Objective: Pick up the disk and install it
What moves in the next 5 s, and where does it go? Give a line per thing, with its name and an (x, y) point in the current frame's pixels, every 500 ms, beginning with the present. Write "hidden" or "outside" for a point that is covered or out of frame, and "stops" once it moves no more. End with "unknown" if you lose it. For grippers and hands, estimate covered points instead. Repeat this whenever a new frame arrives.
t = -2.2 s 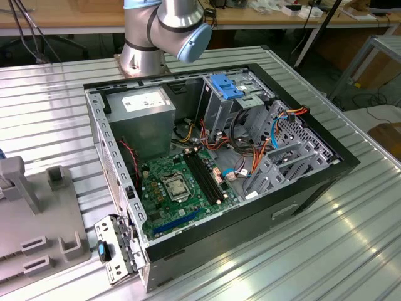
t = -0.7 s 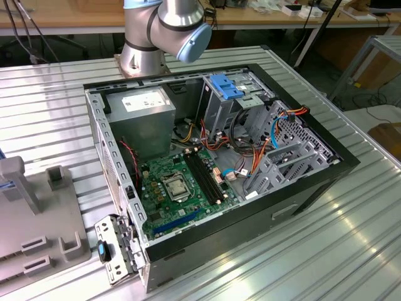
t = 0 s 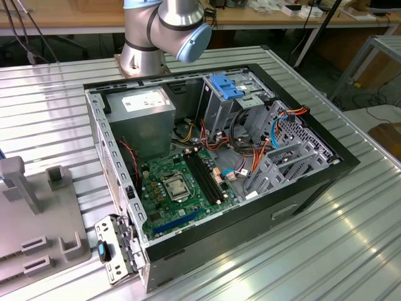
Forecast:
hard disk in blue caddy: (3, 166) (2, 161) (2, 157) hidden hidden hidden hidden hidden hidden hidden hidden

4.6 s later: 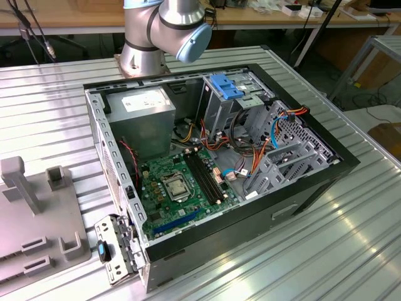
hard disk in blue caddy: hidden hidden hidden hidden hidden hidden hidden hidden hidden (6, 79) (21, 60)

